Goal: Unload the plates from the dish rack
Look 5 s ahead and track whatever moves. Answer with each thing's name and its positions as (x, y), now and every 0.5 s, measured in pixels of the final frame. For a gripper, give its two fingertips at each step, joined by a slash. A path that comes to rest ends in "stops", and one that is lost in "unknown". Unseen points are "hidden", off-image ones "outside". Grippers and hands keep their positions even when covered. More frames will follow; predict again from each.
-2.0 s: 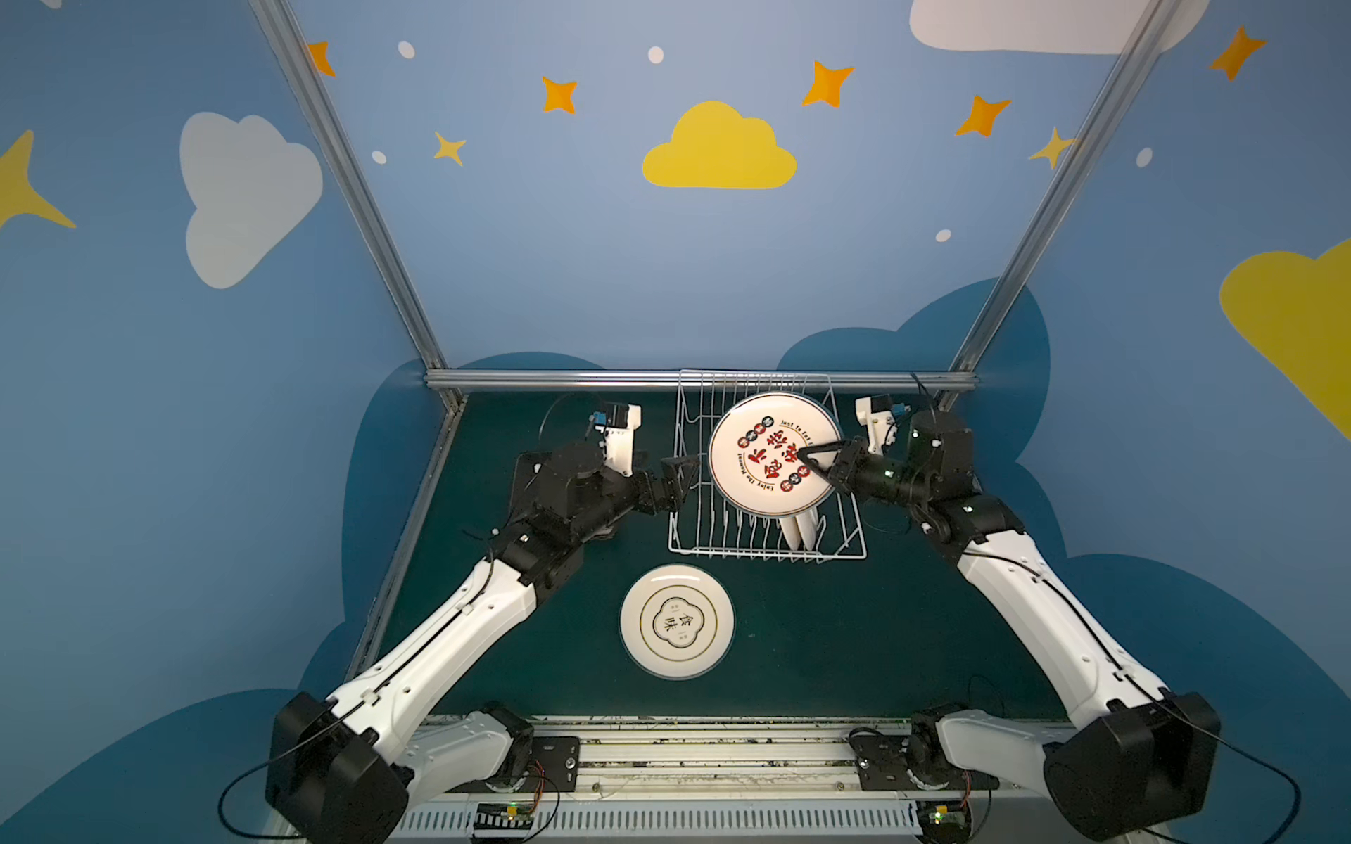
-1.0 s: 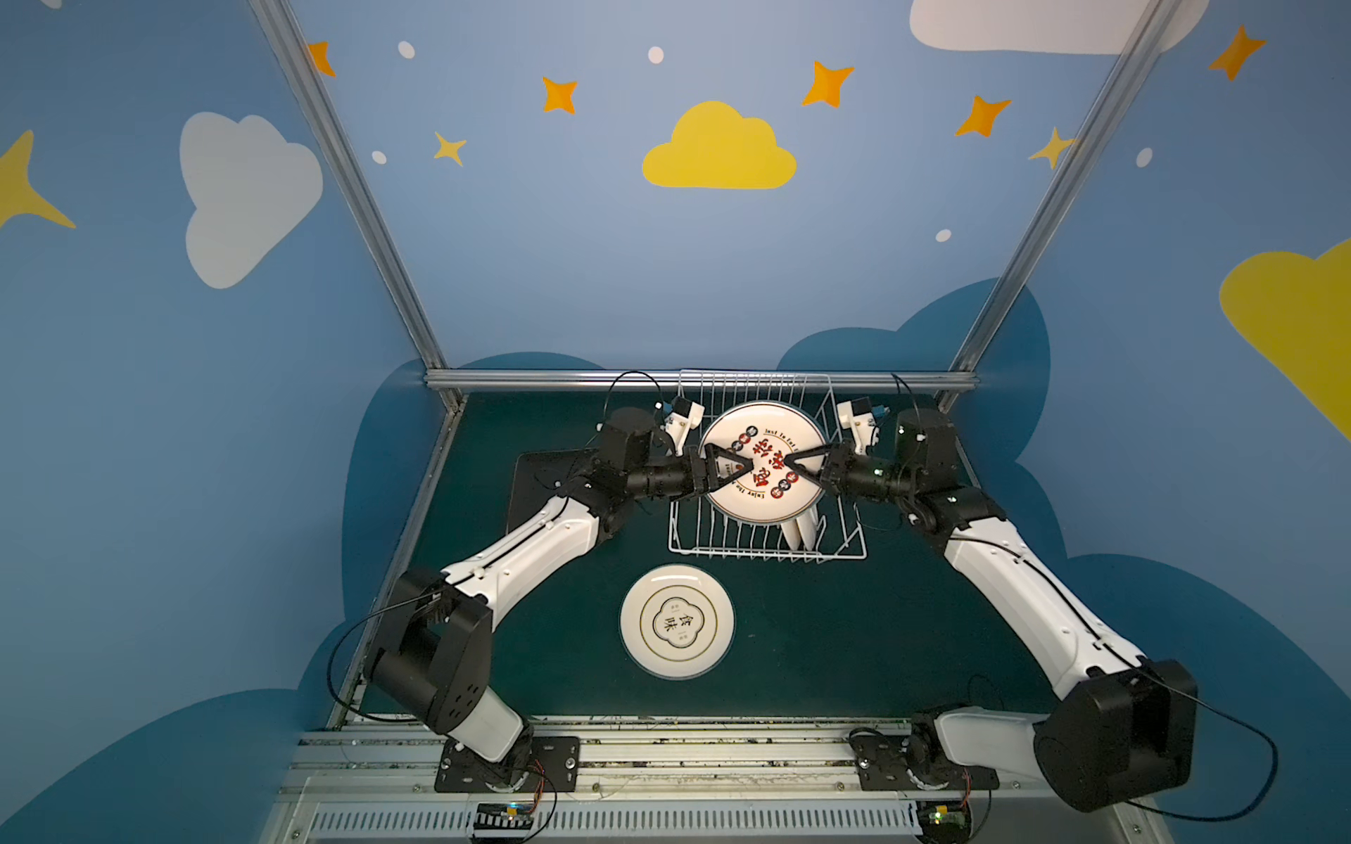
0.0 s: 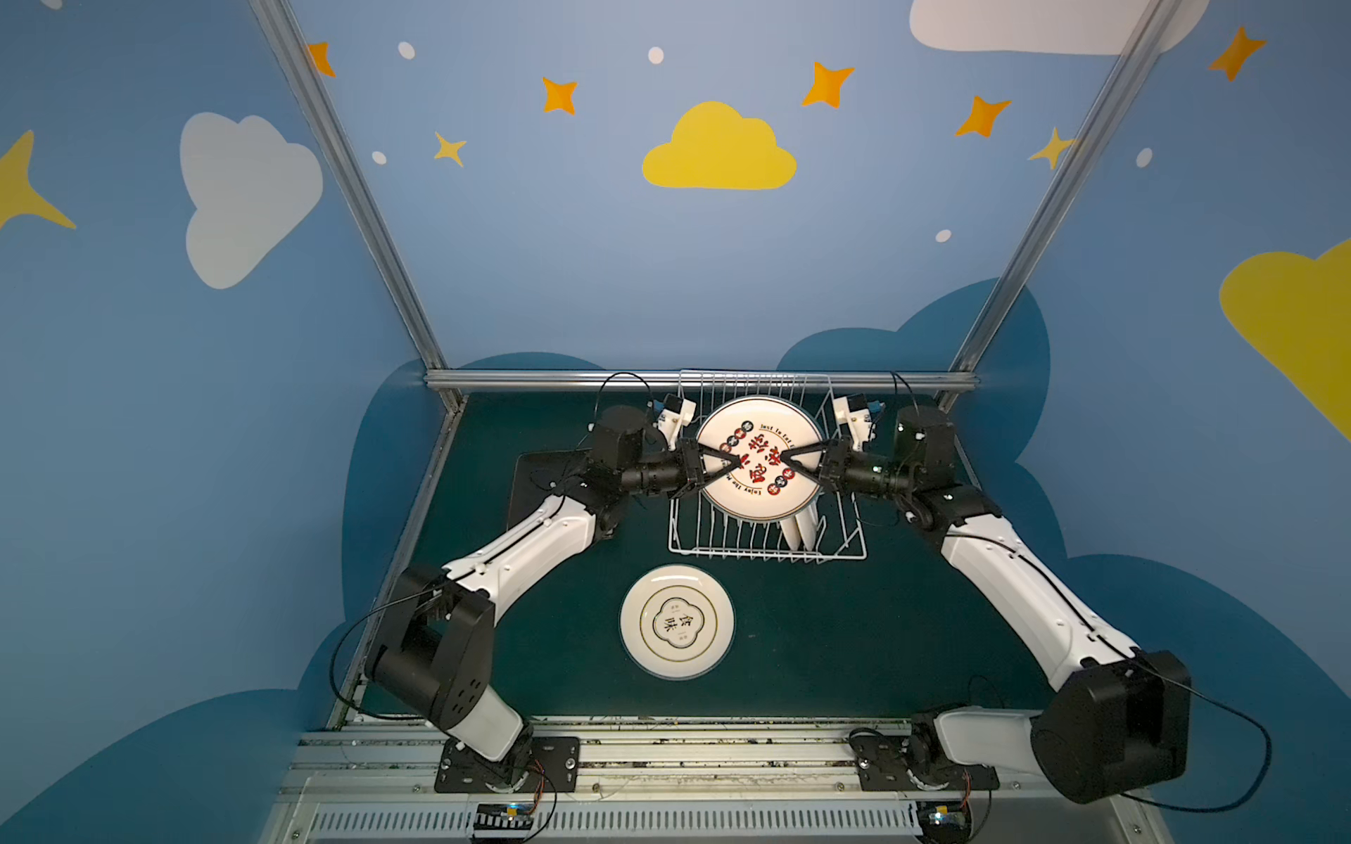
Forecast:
white plate with red characters: (760, 458) (749, 460) (739, 462) (703, 492) (654, 553) (637, 609) (642, 622) (649, 621) stops
left gripper: (741, 460)/(737, 468) (730, 461)/(726, 469) (720, 462)/(716, 470) (684, 492)/(680, 500) (635, 555)/(630, 562) (620, 611)/(616, 618) (627, 625)/(623, 630) (638, 621)/(630, 628) (649, 612)/(636, 623) (661, 603)/(642, 618) (661, 601)/(642, 618)
right gripper: (779, 454)/(783, 462) (784, 453)/(790, 466) (789, 452)/(797, 470) (794, 473)/(800, 492) (785, 503)/(795, 522) (776, 522)/(789, 539) stops

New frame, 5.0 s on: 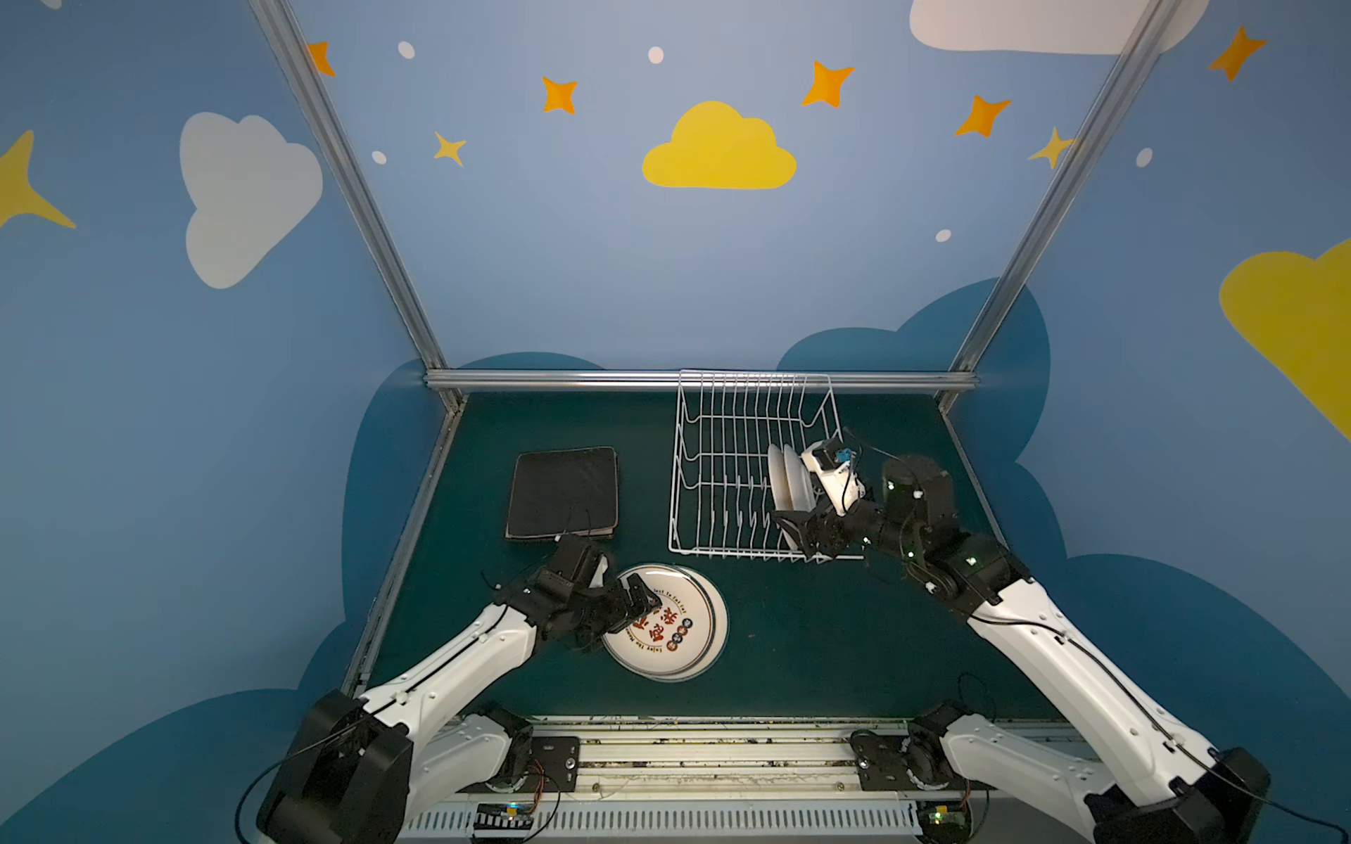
left gripper: (661, 601)/(642, 618) (667, 606)/(650, 618) (663, 603)/(650, 618) (680, 557)/(671, 573) (696, 510)/(691, 527) (742, 470)/(737, 490) (781, 470)/(771, 486) (788, 478)/(773, 488) (790, 482)/(775, 492) stops
right gripper: (770, 515)/(785, 534) (773, 517)/(787, 536) (773, 517)/(787, 536) (790, 512)/(801, 534) (808, 508)/(815, 532) (817, 512)/(823, 536) (827, 519)/(833, 544) stops

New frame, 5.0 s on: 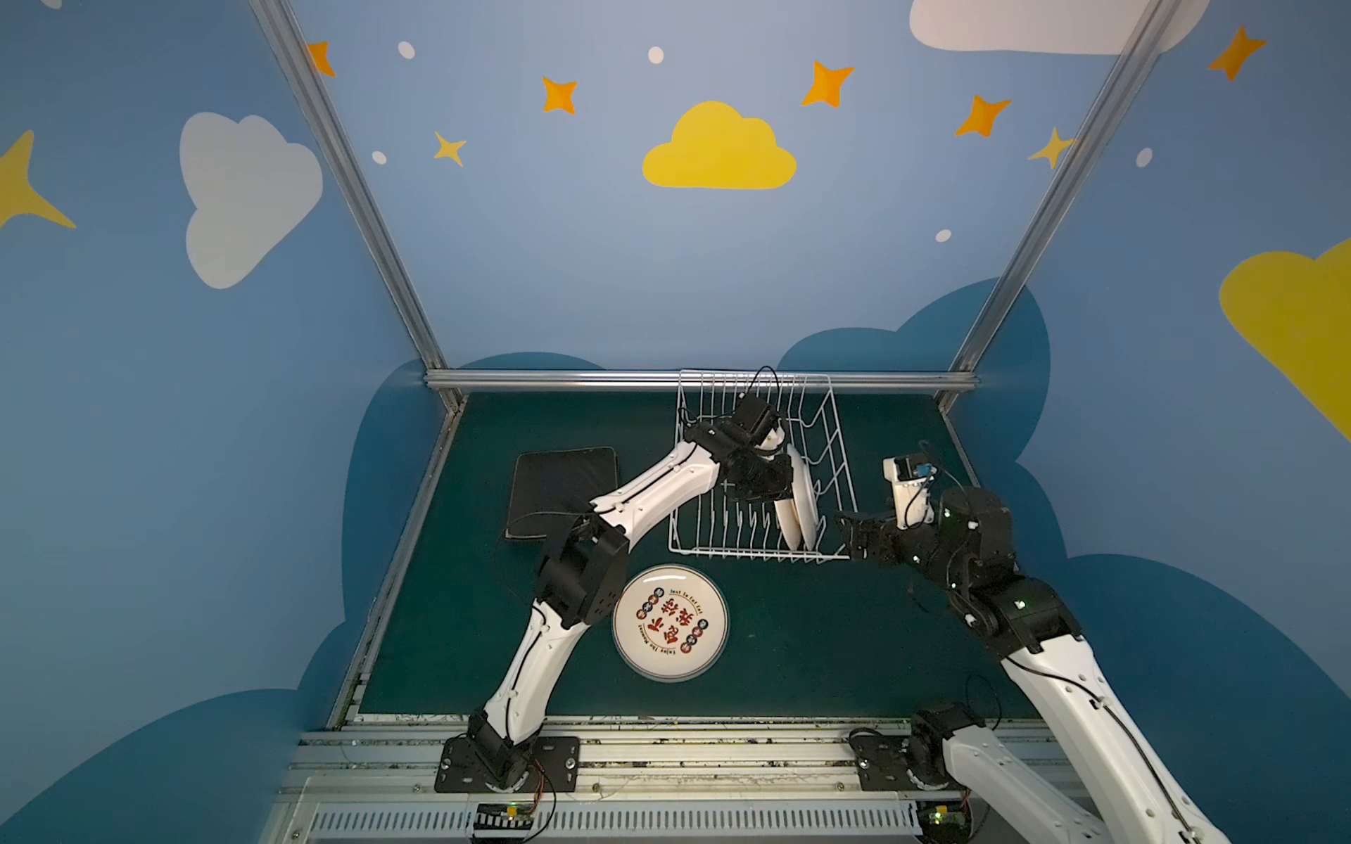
white plate with orange sunburst: (783, 498) (783, 497) (780, 491) (772, 486) (758, 484) (744, 467) (722, 452) (705, 453) (714, 460) (734, 469) (745, 472)
left gripper: (792, 490)/(777, 496) (792, 491)/(779, 495) (792, 485)/(778, 491) (783, 481)/(770, 487) (769, 480)/(756, 486) (754, 472)/(742, 477) (726, 470)/(715, 471) (703, 476)/(702, 478) (707, 482)/(713, 490) (718, 490)/(723, 499) (726, 493)/(731, 503)
right gripper: (834, 517)/(838, 544) (836, 515)/(840, 542) (836, 513)/(840, 542) (834, 511)/(839, 541) (835, 509)/(839, 539) (835, 495)/(839, 526) (824, 473)/(829, 504) (809, 451)/(816, 481) (797, 441)/(805, 472) (781, 455)/(793, 477) (771, 470)/(786, 483)

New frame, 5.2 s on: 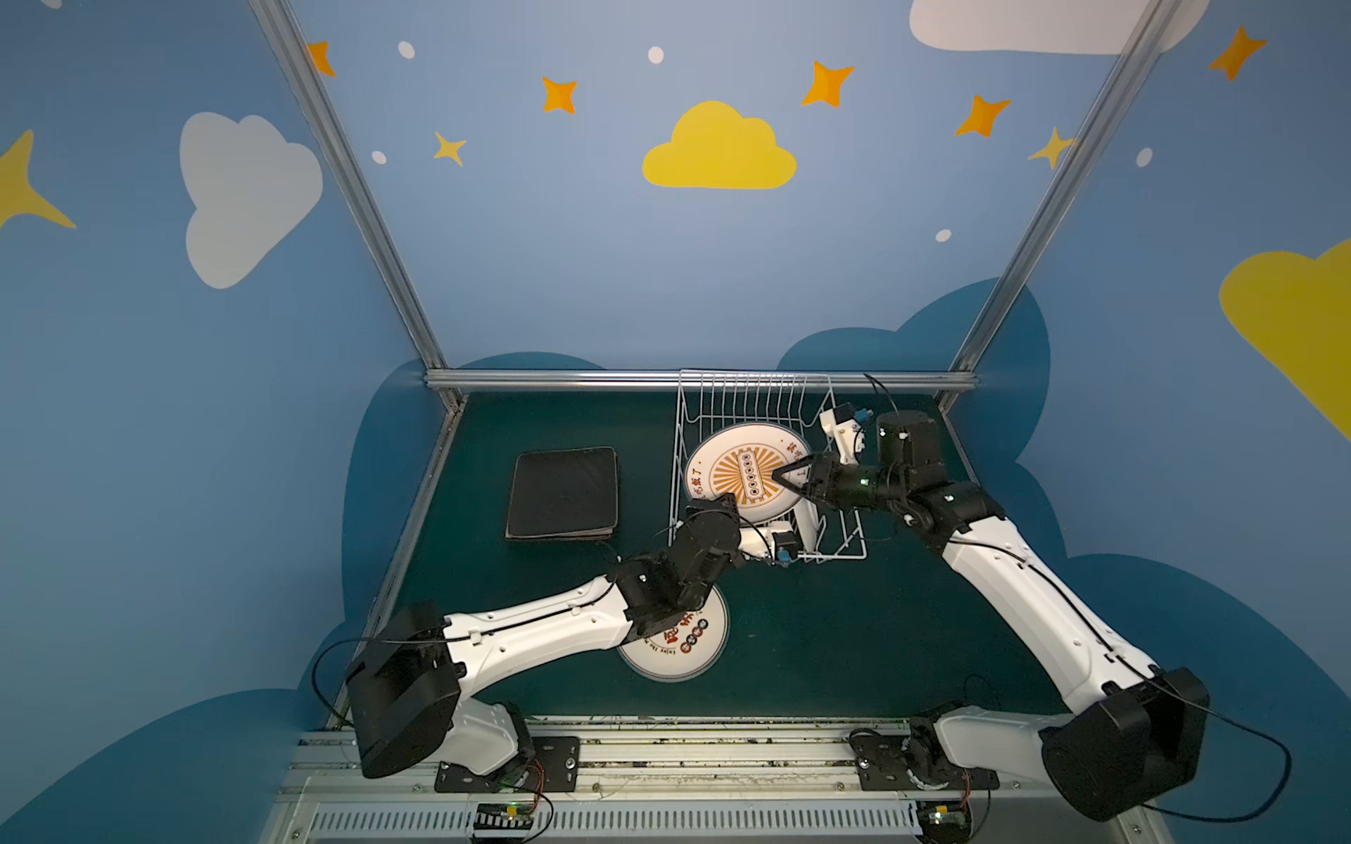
left gripper: (728, 494)/(733, 504) (728, 494)/(733, 504) (728, 490)/(733, 507) (716, 465)/(731, 508) (701, 452)/(731, 497) (715, 461)/(706, 490) (736, 467)/(727, 480) stops

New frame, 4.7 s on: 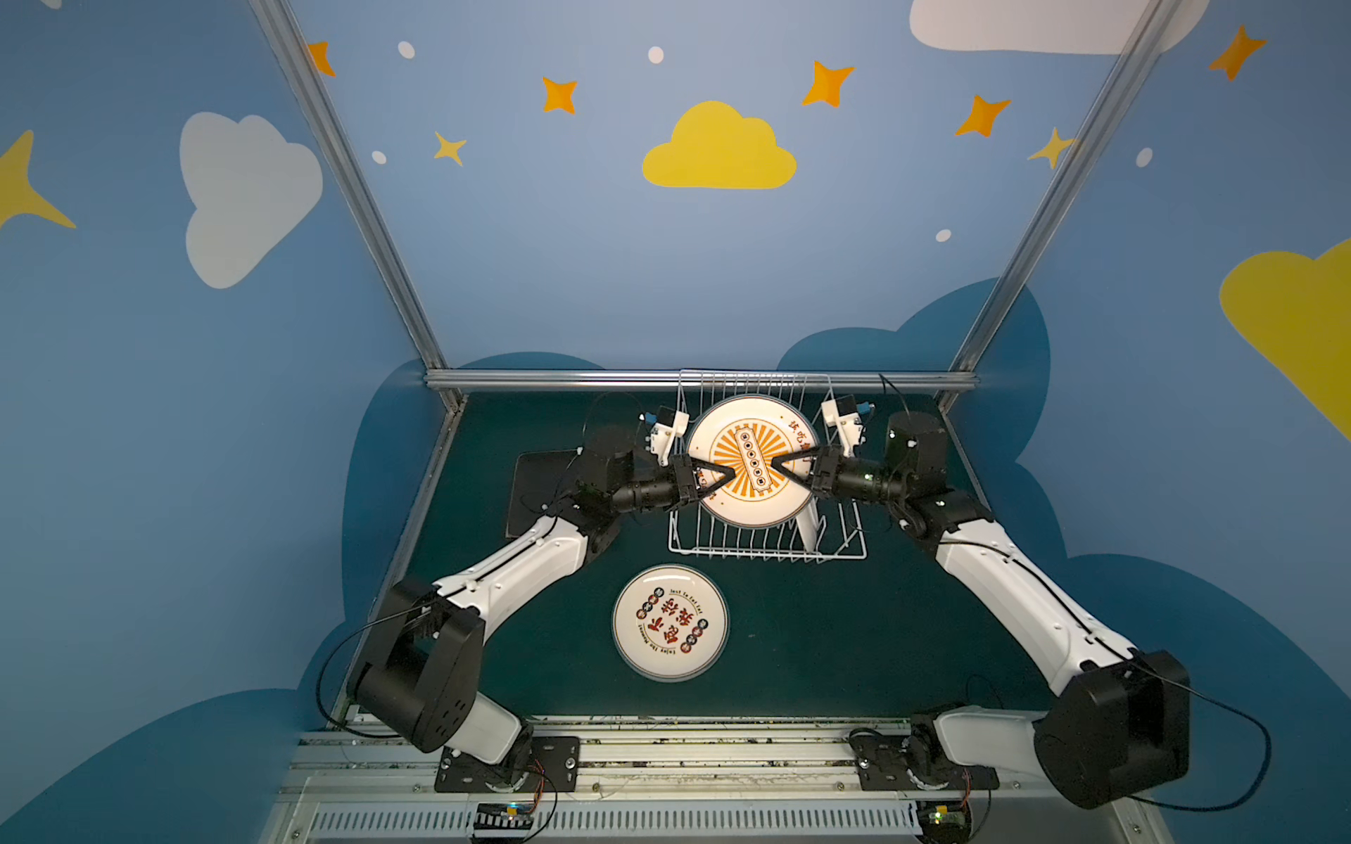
white plate with orange sunburst: (752, 460) (749, 464) (709, 485) (667, 538) (641, 604) (640, 628) (650, 623) (653, 620) (656, 619) stops
left gripper: (735, 471)/(730, 477) (735, 475)/(730, 481) (692, 497)/(688, 504) (651, 551)/(647, 557) (627, 616)/(622, 621) (627, 638)/(623, 642) (640, 623)/(632, 631) (650, 608)/(635, 621) stops
right gripper: (770, 458)/(775, 466) (762, 456)/(775, 473) (774, 468)/(785, 489) (773, 502)/(787, 522) (767, 527)/(784, 545) stops

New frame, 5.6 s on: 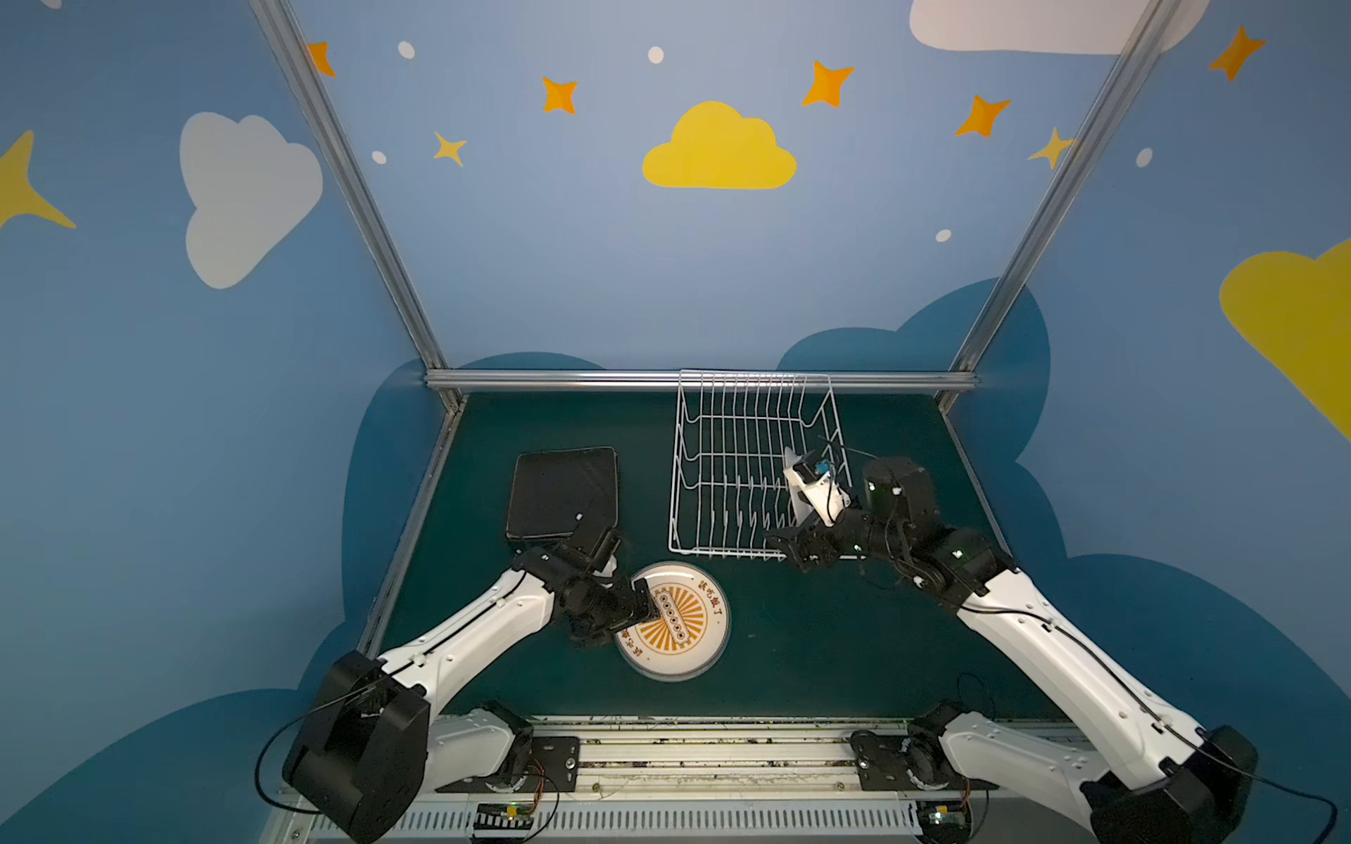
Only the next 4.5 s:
white plate: (800, 498) (800, 498) (800, 498) (800, 498) (800, 498) (802, 498) (802, 498) (802, 498) (804, 488) (792, 468)
left gripper: (656, 610)/(642, 618) (674, 538)/(668, 553) (736, 491)/(729, 509) (795, 478)/(782, 493) (820, 488)/(802, 498) (815, 494)/(799, 501) (815, 496)/(800, 502) (816, 498)/(802, 503) (815, 489)/(802, 495) (799, 480)/(788, 486)
right gripper: (766, 534)/(783, 551) (784, 525)/(795, 547) (815, 522)/(822, 548) (842, 525)/(846, 554) (853, 532)/(857, 559) (854, 532)/(859, 559) (855, 532)/(859, 559) (855, 532)/(859, 559) (853, 526)/(857, 555) (853, 500)/(857, 533)

